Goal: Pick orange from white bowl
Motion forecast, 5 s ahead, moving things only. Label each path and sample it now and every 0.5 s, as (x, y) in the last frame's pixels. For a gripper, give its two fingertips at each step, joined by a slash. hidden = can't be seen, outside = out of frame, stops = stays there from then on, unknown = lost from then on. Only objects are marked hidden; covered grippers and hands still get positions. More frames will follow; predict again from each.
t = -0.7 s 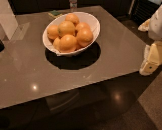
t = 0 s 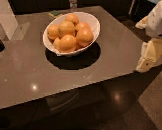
robot gripper: (139, 70)/(136, 26) (128, 62)/(125, 21) (116, 54)/(114, 15) (109, 48)/(108, 11) (109, 48)/(108, 12) (99, 49)/(97, 15) (94, 49)/(92, 18) (90, 48)/(89, 21) (90, 48)/(88, 20) (90, 49)/(89, 18) (89, 48)/(88, 19)

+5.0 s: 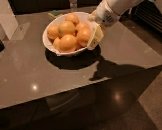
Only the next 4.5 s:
orange: (85, 37) (85, 37) (85, 37) (84, 37) (85, 37) (85, 37) (85, 37) (86, 37) (89, 35) (95, 35)
robot gripper: (89, 48)/(88, 19) (87, 46)/(88, 22) (86, 45)/(87, 26) (84, 44)/(87, 26) (84, 43)/(87, 27) (84, 43)/(88, 28) (83, 43)/(88, 28) (84, 43)/(88, 28) (88, 43)/(91, 26) (93, 44)/(95, 26)

